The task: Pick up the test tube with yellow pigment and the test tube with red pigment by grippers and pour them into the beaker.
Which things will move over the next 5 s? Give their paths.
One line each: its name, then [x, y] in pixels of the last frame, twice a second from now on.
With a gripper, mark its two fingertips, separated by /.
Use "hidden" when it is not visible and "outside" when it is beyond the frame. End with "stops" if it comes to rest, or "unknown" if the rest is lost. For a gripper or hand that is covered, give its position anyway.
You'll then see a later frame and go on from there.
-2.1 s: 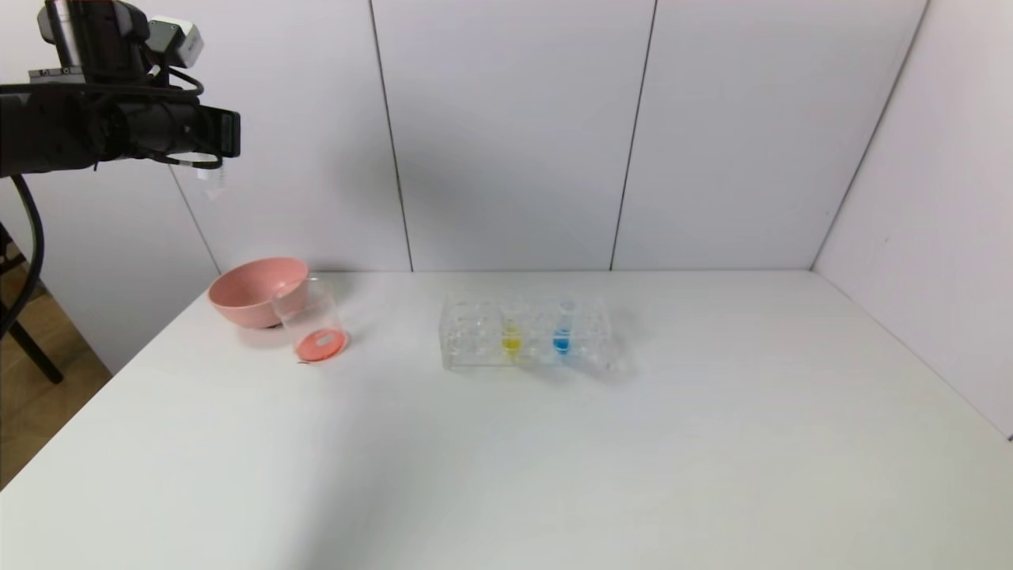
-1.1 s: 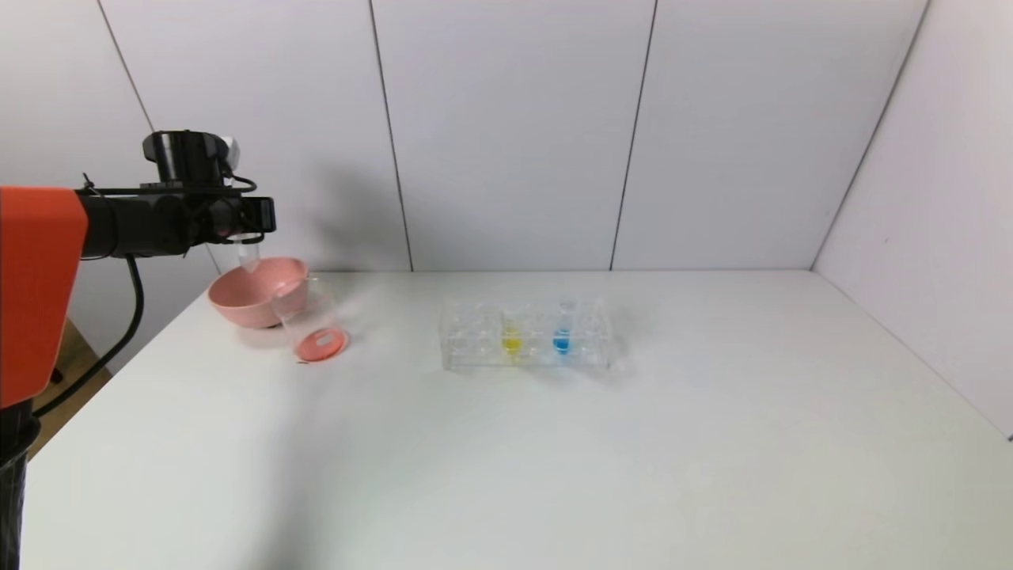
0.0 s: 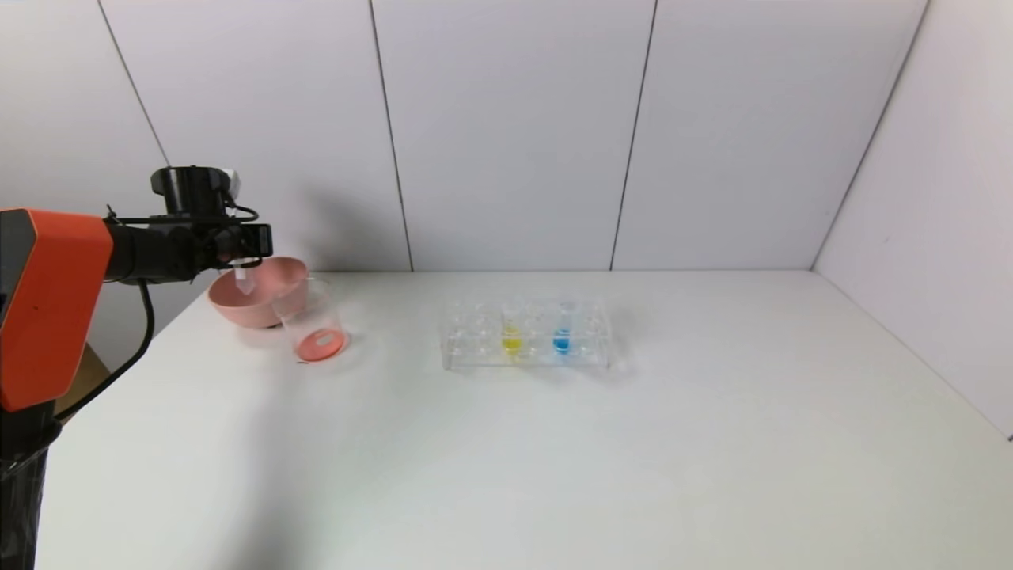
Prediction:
empty clear test tube: [237, 255] [233, 253] [230, 253] [237, 264] [254, 289] [265, 298] [267, 298] [266, 298] hidden [266, 298] [266, 298]
robot's left gripper: [240, 237]/[256, 236] [235, 233]/[251, 233] [234, 234]/[250, 234] [234, 233]/[250, 232] [224, 232]/[261, 231] [212, 225]/[274, 224] [208, 212]/[275, 210] [189, 199]/[267, 194] [203, 231]/[290, 230] [272, 282]/[355, 297] [363, 304]/[439, 330]

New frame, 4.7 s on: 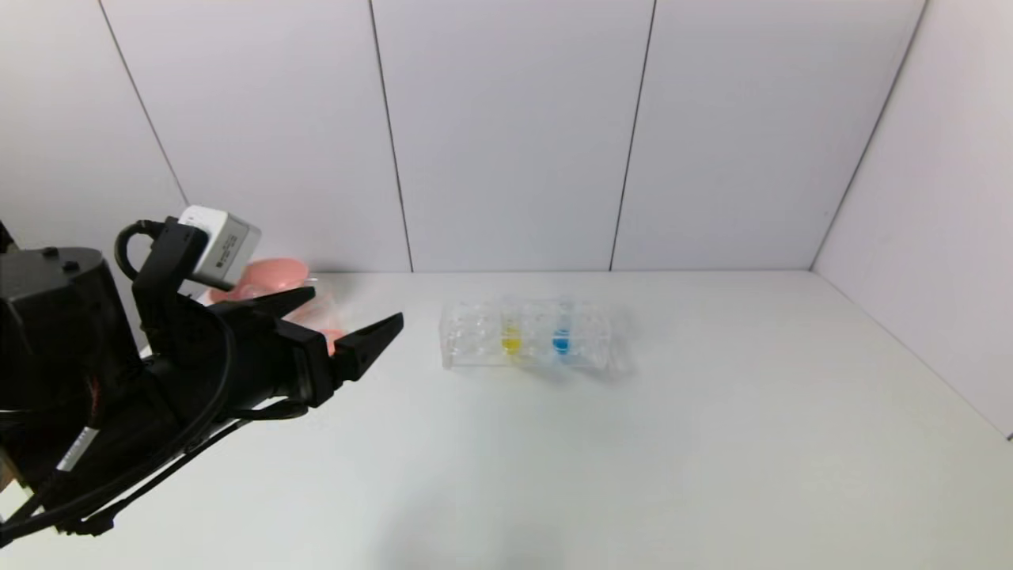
robot's left gripper: [314, 297]/[393, 320] [403, 303]/[477, 329] [453, 310]/[520, 334] [476, 310]/[539, 329] [477, 298]/[542, 311] [475, 298]/[540, 309] [474, 299]/[539, 311] [492, 302]/[522, 308] [500, 304]/[516, 307] [500, 303]/[516, 306] [501, 295]/[518, 298]

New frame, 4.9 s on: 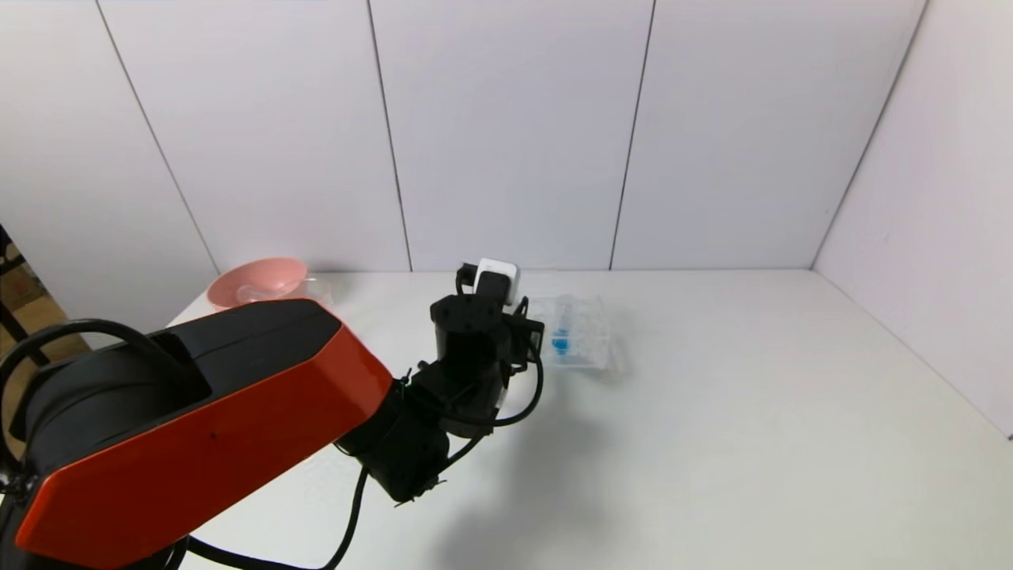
test tube with yellow pigment: hidden [511, 307] [511, 300] [506, 288] [462, 251] [411, 221] [360, 195] [333, 182] [287, 176] [230, 182] [202, 201]
robot's left gripper: [501, 296]/[517, 299] [503, 282]/[520, 285] [506, 274]/[523, 277] [503, 260]/[521, 264] [470, 228]/[489, 232] [397, 169]/[417, 171] [354, 149]/[375, 152] [336, 164]/[356, 167] [282, 149]/[301, 151] [225, 161]/[243, 163] [197, 178]/[214, 180]

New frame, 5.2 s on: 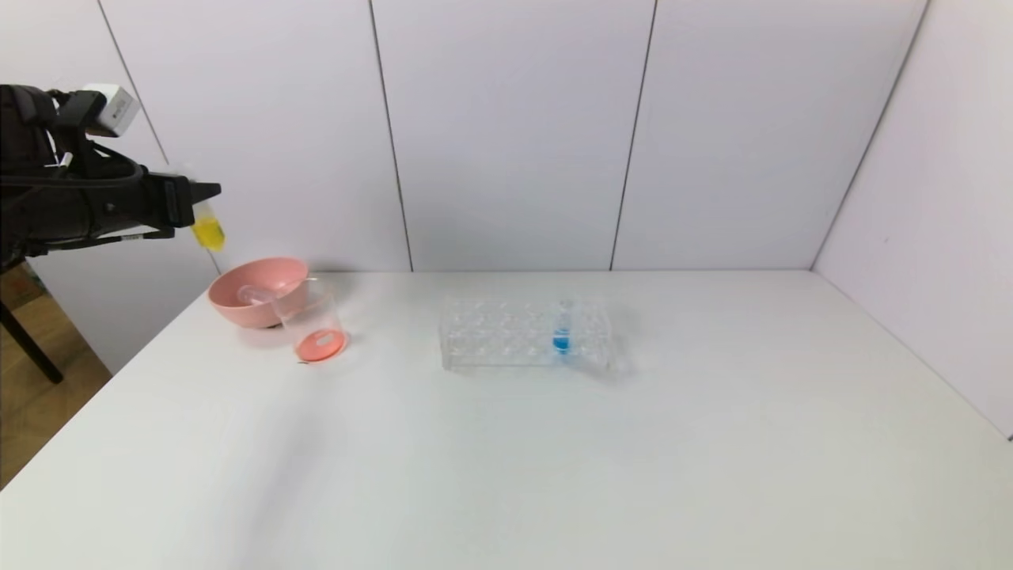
test tube with yellow pigment: [193, 207] [221, 233] [223, 245] [223, 256] [226, 263] [229, 259] [230, 261] [230, 269] [232, 273] [237, 275] [240, 275]
robot's left gripper: [195, 186]/[212, 188] [227, 206]/[240, 212] [239, 225]/[249, 234] [240, 235]/[249, 245] [241, 245]/[247, 257] [246, 240]/[250, 253] [249, 248]/[250, 263] [248, 259]/[249, 273] [254, 264]/[254, 278] stops

